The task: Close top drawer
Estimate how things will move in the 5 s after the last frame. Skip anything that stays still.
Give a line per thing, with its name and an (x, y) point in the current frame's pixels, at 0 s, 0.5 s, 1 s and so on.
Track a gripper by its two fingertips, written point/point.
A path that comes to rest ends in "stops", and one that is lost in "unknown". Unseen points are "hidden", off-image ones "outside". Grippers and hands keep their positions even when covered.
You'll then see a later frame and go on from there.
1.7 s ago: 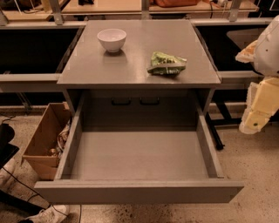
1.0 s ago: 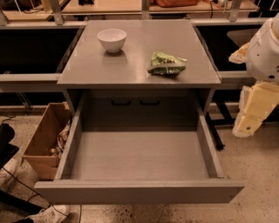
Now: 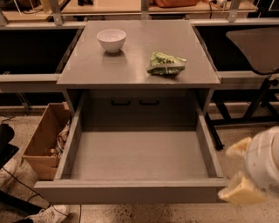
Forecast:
grey top drawer: (139, 149) (139, 149) (139, 149) (139, 149) (139, 149) (140, 147) (140, 143) (140, 138) (140, 131) (139, 125) (139, 125)
robot gripper with yellow fingers: (227, 152)/(219, 195) outside outside outside outside (197, 208)/(198, 212) (196, 201)/(196, 206) (194, 193)/(194, 197) (191, 179)/(191, 182) (189, 168)/(189, 171) (190, 162)/(190, 165)

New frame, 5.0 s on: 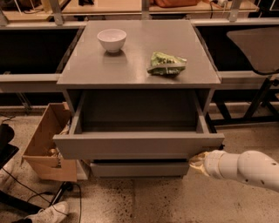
grey top drawer: (139, 125) (139, 122) (139, 120) (139, 118) (139, 116) (139, 115) (139, 113) (139, 113) (139, 113) (139, 111) (139, 108)
robot gripper with yellow fingers: (190, 162)/(190, 165) (191, 156)/(191, 160) (192, 151)/(192, 155) (193, 147)/(193, 150) (194, 143)/(194, 146) (195, 139)/(194, 142) (196, 135)/(195, 138) (195, 135)/(195, 138) (195, 135)/(195, 138) (202, 126)/(193, 148) (208, 117)/(192, 158)

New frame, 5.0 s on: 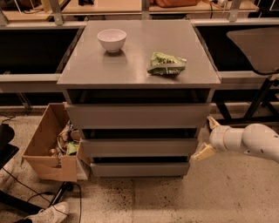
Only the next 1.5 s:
robot gripper with yellow fingers: (208, 117)/(192, 158) (213, 127)/(203, 154) (218, 137)/(214, 150) (221, 143)/(221, 147)

